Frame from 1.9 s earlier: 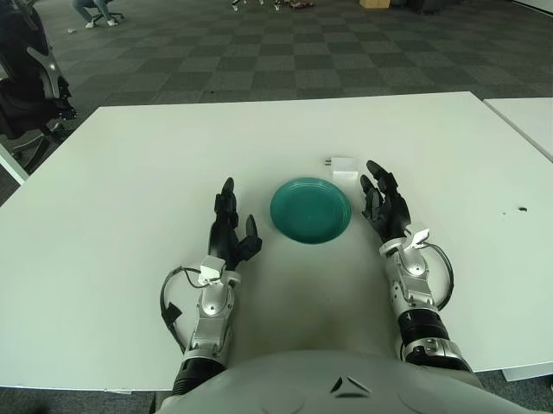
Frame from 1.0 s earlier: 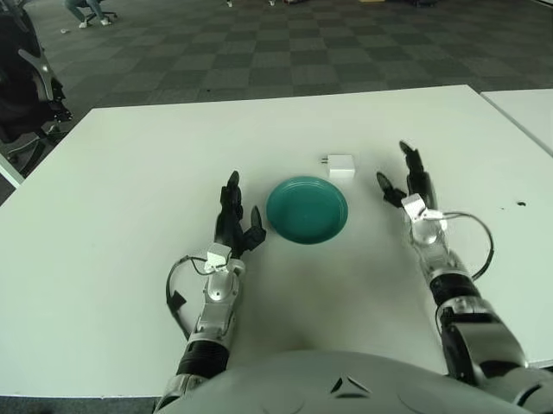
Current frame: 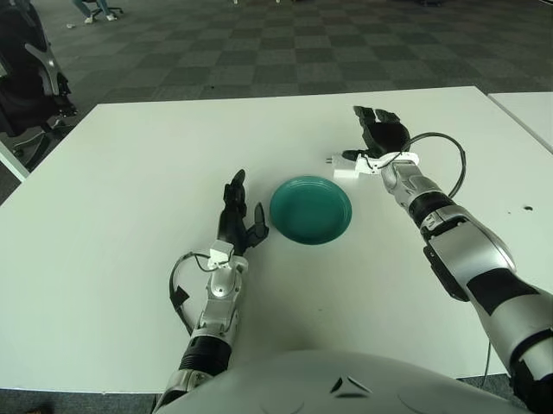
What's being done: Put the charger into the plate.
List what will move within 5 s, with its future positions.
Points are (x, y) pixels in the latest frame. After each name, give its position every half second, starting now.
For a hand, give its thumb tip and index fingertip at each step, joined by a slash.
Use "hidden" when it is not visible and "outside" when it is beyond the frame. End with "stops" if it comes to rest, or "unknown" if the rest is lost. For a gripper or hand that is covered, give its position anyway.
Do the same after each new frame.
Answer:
white charger: (343, 166) (343, 166) (343, 166) (343, 166) (343, 166) (343, 166) (343, 166) (346, 169) (349, 173) (350, 174) (355, 174)
right robot hand: (343, 154)/(354, 107) (341, 160)/(349, 112) (339, 173)/(341, 129) (340, 178)/(343, 136) (342, 183)/(344, 144) (342, 186)/(345, 148) (343, 187)/(346, 149) (346, 188)/(348, 153) (349, 188)/(350, 156) (352, 189)/(353, 156) (358, 188)/(358, 154)

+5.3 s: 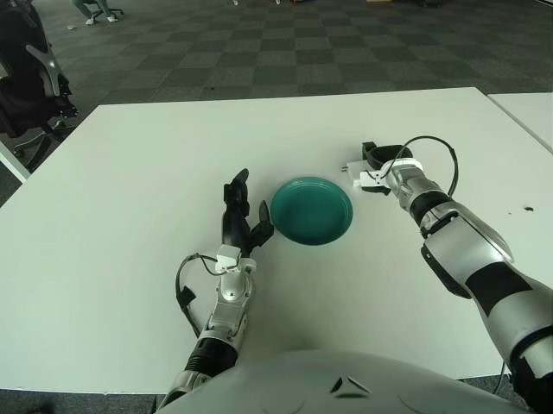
white charger: (359, 173) (348, 164) (337, 156) (326, 150) (315, 157) (314, 177) (315, 192) (312, 192) (308, 193) (310, 195) (314, 198)
left robot hand: (264, 202)/(246, 169) (264, 200)/(253, 175) (264, 198)/(260, 180) (265, 196)/(266, 183) (266, 197)/(264, 178) (266, 198)/(263, 176) (267, 198)/(262, 175) (266, 198)/(259, 172) (266, 198)/(256, 170) (265, 198)/(253, 168) (264, 198)/(251, 166)
right robot hand: (363, 187)/(365, 153) (354, 179)/(353, 144) (344, 171)/(341, 136) (334, 165)/(327, 129) (324, 171)/(313, 136) (324, 191)/(308, 156) (326, 205)/(307, 170) (321, 205)/(303, 169) (317, 205)/(300, 169) (314, 205)/(293, 164) (314, 201)/(290, 153)

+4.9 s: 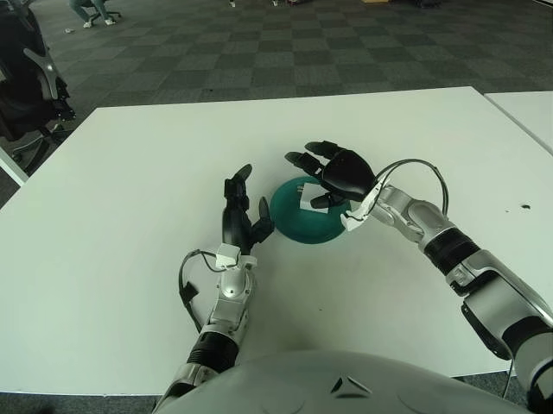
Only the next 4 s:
left robot hand: (264, 198)/(251, 166) (264, 199)/(251, 165) (264, 199)/(251, 165) (261, 201)/(249, 166) (255, 203)/(242, 168) (250, 205)/(239, 170) (249, 208)/(237, 173) (248, 210)/(236, 176) (247, 212)/(235, 179)
right robot hand: (312, 204)/(286, 156) (322, 192)/(305, 141) (333, 180)/(323, 126) (347, 171)/(345, 123) (358, 163)/(360, 135) (357, 155)/(357, 140) (358, 159)/(358, 144) (358, 163)/(359, 149) (359, 166)/(360, 151)

